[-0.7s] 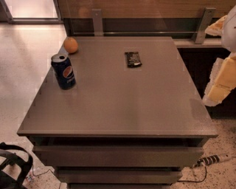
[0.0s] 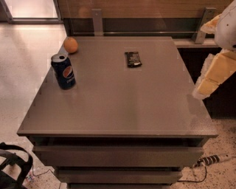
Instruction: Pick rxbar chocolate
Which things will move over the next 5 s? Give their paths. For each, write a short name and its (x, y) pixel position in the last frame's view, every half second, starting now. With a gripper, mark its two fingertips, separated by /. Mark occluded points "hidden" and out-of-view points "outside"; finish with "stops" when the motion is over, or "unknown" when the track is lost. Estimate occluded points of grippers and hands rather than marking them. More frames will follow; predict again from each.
robot gripper: (197, 95)/(202, 28) (177, 90)/(195, 34) (162, 82)/(190, 37) (151, 67)/(182, 36) (143, 60)/(176, 35) (137, 58)/(172, 35) (129, 56)/(164, 35) (120, 54)/(156, 35) (115, 55)/(150, 38) (113, 58)/(147, 42) (113, 61)/(146, 47)

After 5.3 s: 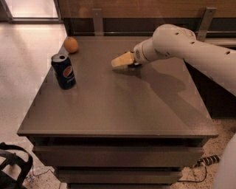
black rxbar chocolate bar: (133, 59) (133, 59) (133, 59) (133, 59) (133, 59) (133, 59) (134, 58) (135, 57) (136, 56) (140, 50) (144, 44)
robot gripper: (114, 64)/(146, 49) (116, 64)/(146, 52) (121, 63)/(148, 53) (122, 62)/(148, 53) (122, 62)/(147, 53) (124, 61)/(146, 53) (127, 59)/(143, 54) (132, 57)/(138, 55) (132, 56)/(138, 54) (137, 51)/(142, 48) (140, 45)/(146, 42)

